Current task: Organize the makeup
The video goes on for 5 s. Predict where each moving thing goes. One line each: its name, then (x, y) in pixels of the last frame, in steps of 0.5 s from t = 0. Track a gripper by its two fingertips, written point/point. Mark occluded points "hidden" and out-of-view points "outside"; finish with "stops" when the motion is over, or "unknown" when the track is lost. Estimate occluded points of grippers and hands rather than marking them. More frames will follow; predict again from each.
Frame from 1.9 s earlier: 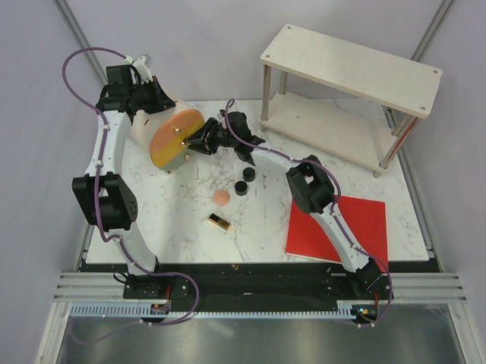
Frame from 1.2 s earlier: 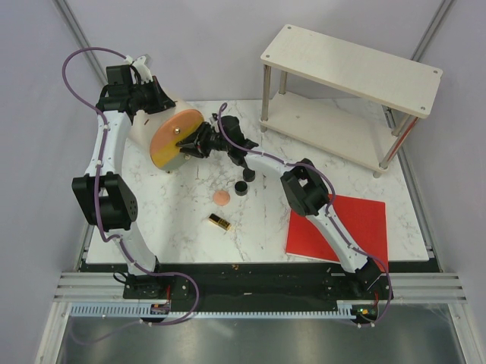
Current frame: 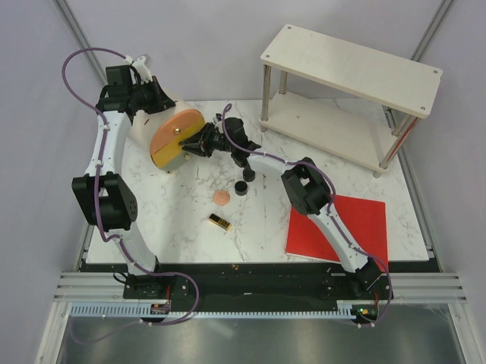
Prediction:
yellow drawer: (179, 143) (183, 146) (187, 148) stops
small black jar: (249, 174) (249, 174) (249, 174) (249, 174) (249, 174) (249, 174) (249, 174) (249, 174) (249, 174) (249, 170) (246, 156)
robot's right gripper: (182, 145)/(183, 148) (192, 152)/(194, 155) (202, 160)/(203, 163) (203, 163)/(204, 166) (209, 175)/(213, 182) (224, 150)/(231, 156) (244, 153)/(257, 153) (243, 173)/(257, 170) (244, 176)/(258, 173) (246, 174)/(256, 173) (242, 157)/(252, 157)

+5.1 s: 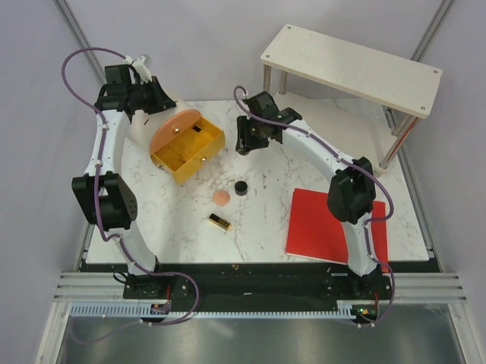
small black jar: (243, 149) (216, 126) (203, 124) (200, 130) (200, 130) (197, 143) (190, 155) (183, 157) stops
small black jar: (241, 188) (241, 188) (241, 188) (241, 188) (241, 188) (241, 188) (241, 188) (241, 188) (241, 188) (242, 189) (244, 168)
robot's right gripper: (239, 149)/(250, 148) (213, 115)/(224, 114) (197, 128)/(207, 129) (195, 130)/(204, 132) (195, 129)/(205, 131) (195, 126)/(206, 129) (206, 124)/(218, 126) (232, 183)/(245, 176) (235, 192)/(248, 185) (235, 188)/(245, 183) (241, 169)/(251, 165)

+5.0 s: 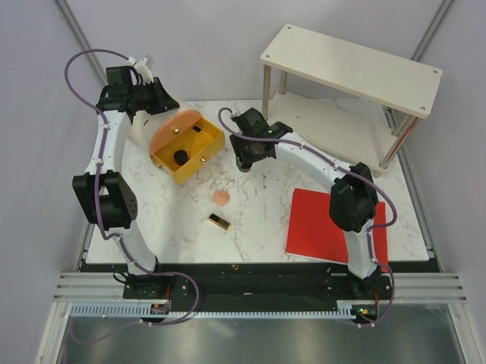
small black jar: (244, 165) (213, 127) (201, 138) (202, 142) (201, 142) (200, 141) (199, 141) (199, 142) hidden hidden (199, 142)
round pink makeup puff: (221, 197) (221, 197) (221, 197) (221, 197) (221, 197) (221, 197) (221, 197) (217, 189) (206, 167) (194, 145) (190, 151)
robot's right gripper: (239, 164)/(249, 160) (209, 123)/(220, 121) (198, 135)/(207, 134) (195, 132)/(209, 132) (218, 150)/(228, 147) (219, 200)/(228, 194) (223, 198)/(226, 196) (228, 197)/(228, 197) (222, 160)/(222, 160) (198, 138)/(200, 138) (198, 139)/(209, 137)

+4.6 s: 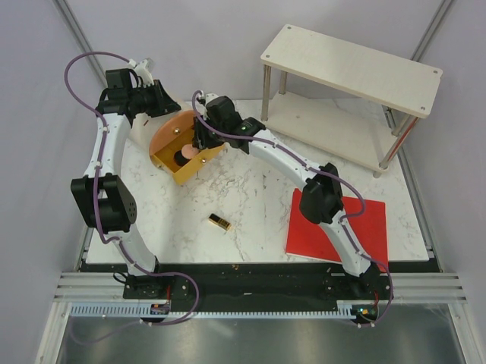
yellow drawer: (188, 149) (188, 149) (188, 149) (186, 148) (182, 146) (178, 143) stops
robot's right gripper: (194, 144)/(203, 142) (208, 134)/(214, 134) (215, 146)/(215, 146) (210, 159)/(210, 159) (192, 143)/(192, 143) (186, 141)/(186, 141) (190, 145)/(190, 146) (198, 147)/(201, 156) (188, 150)/(191, 159) (189, 158)/(192, 165) (188, 156)/(191, 162)

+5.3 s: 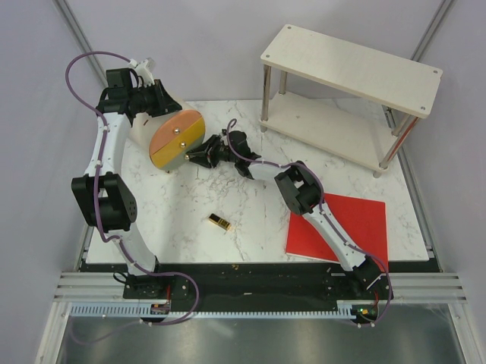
grey-green drawer: (181, 155) (180, 155) (178, 156) (177, 157) (177, 157) (177, 157) (177, 157) (177, 157) (182, 158) (187, 160) (190, 162)
robot's left gripper: (179, 108)/(181, 108) (179, 108)/(181, 108) (179, 110)/(181, 110) (179, 110)/(181, 110) (177, 109)/(179, 109) (148, 113)/(149, 113) (147, 110)/(147, 110) stops
robot's right gripper: (187, 155)/(190, 161) (187, 156)/(188, 160) (185, 162)/(185, 162) (185, 160)/(187, 166) (179, 162)/(181, 168) (178, 162)/(179, 168) (181, 156)/(182, 162) (181, 158)/(182, 162) (187, 161)/(188, 165) (200, 171)/(201, 174) (202, 173)/(205, 181)

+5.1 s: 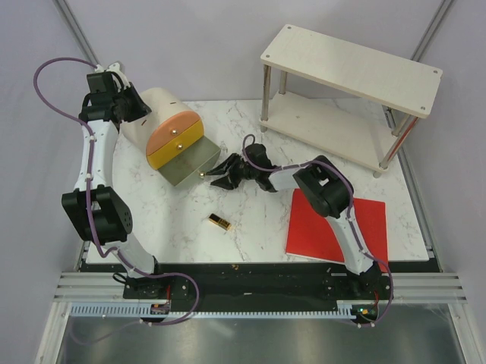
black and gold lipstick: (219, 221) (219, 221) (219, 221) (219, 221) (223, 219) (216, 202) (202, 178) (189, 161) (182, 161) stops
robot's right gripper: (208, 174)/(212, 183) (222, 164)/(231, 165) (219, 216)/(229, 206) (222, 226)/(232, 213) (225, 222)/(228, 219) (213, 199)/(216, 196) (200, 159)/(203, 157) (183, 156)/(197, 154) (204, 159)/(204, 159) (207, 166)/(207, 166) (195, 155)/(195, 155)

